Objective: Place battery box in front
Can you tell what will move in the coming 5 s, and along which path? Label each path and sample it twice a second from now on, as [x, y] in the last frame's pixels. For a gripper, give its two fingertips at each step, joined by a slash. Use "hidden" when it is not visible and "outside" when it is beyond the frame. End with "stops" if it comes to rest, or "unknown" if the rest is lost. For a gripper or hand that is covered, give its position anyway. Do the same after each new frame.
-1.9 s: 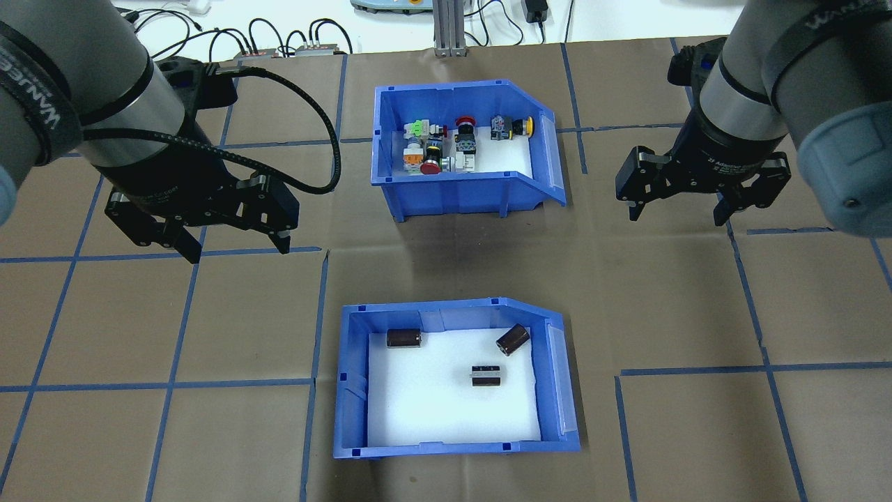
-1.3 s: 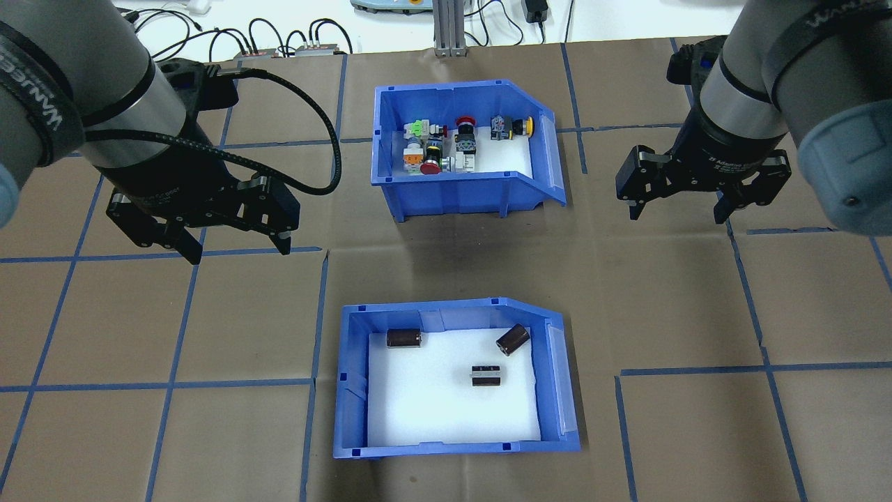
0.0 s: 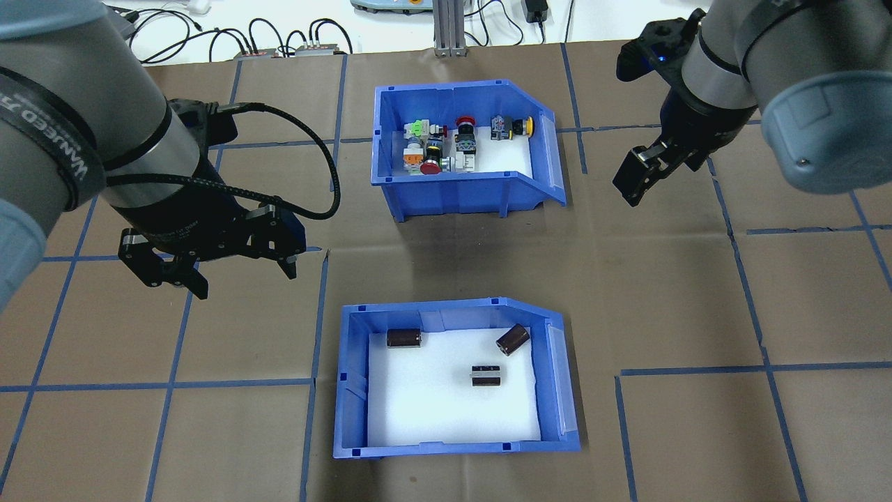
blue bin with colorful push buttons: [467, 149] [467, 149] [467, 149] [467, 149] [467, 149] [467, 149] [467, 149] [467, 149] [467, 147] [475, 140] [520, 123]
robot's left gripper: [209, 291]/[290, 273] [231, 337]/[302, 297] [286, 378]/[337, 321] [355, 463]/[381, 393] [391, 489]/[399, 415] [407, 488]/[410, 415] [416, 491]/[420, 424] outside/[434, 444] [438, 492]/[440, 462] [439, 476]/[439, 476] [439, 450]/[439, 450]
robot's right gripper: [631, 199]/[688, 167] [613, 174]/[649, 130] [551, 145]/[569, 96] [485, 134]/[487, 85] [442, 165]/[436, 117] [447, 193]/[442, 150] [454, 208]/[450, 165] [452, 195]/[451, 177] [453, 185]/[453, 179] [458, 172]/[458, 169] [502, 152]/[502, 149]

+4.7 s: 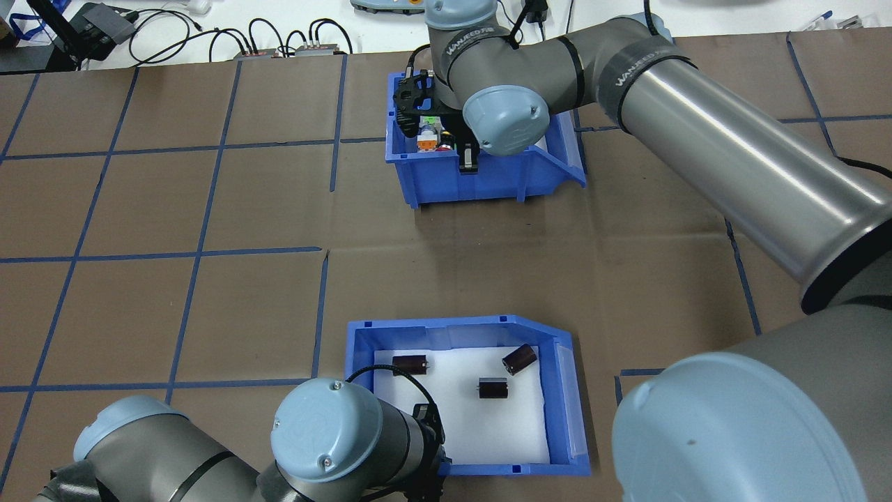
blue bin with dark batteries: [466, 396] [449, 350] [404, 266] [403, 206] [419, 164] [450, 145] [472, 140] [476, 142] [474, 155] stops
blue bin with colorful push buttons: [482, 137] [544, 114] [624, 93] [690, 111] [735, 149] [749, 199] [749, 220] [749, 230] [743, 255] [724, 289] [685, 301]
robot's left gripper: [442, 469]/[442, 469] [430, 424]/[430, 424] [391, 335]/[391, 335] [380, 257]/[380, 257] [407, 211]/[407, 211] [445, 187]/[445, 187] [467, 182]/[466, 181] [471, 197]/[468, 162] [465, 206]/[463, 163] [397, 202]/[412, 151] [269, 181]/[323, 141]
robot's right gripper: [470, 166]/[470, 163] [530, 142]/[530, 139] [616, 118]/[616, 115] [698, 121]/[697, 119] [747, 174]/[746, 171] [762, 242]/[761, 238] [762, 264]/[761, 261] [762, 274]/[761, 270] [754, 305]/[753, 301] [734, 347]/[733, 342] [688, 358]/[687, 353]

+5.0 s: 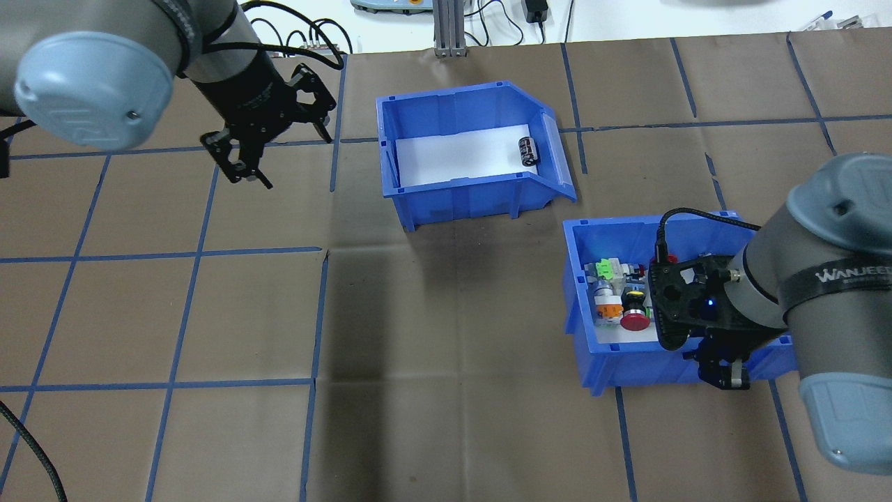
blue bin with colorful push buttons: [686, 301] [630, 308] [559, 305] [514, 306] [502, 312] [502, 318] stops
robot's left gripper: [271, 181]/[325, 141] [194, 143]/[267, 139] [173, 160]/[249, 165] [166, 203]/[244, 207] [167, 219]/[246, 223] stops
robot's right gripper: [689, 358]/[688, 353] [633, 369]/[632, 364] [547, 367]/[547, 362] [496, 369]/[496, 363] [488, 403]/[489, 338] [491, 398]/[493, 333] [504, 363]/[510, 297] [553, 304]/[575, 245] [607, 261]/[657, 220] [630, 209]/[704, 199] [622, 168]/[698, 171]

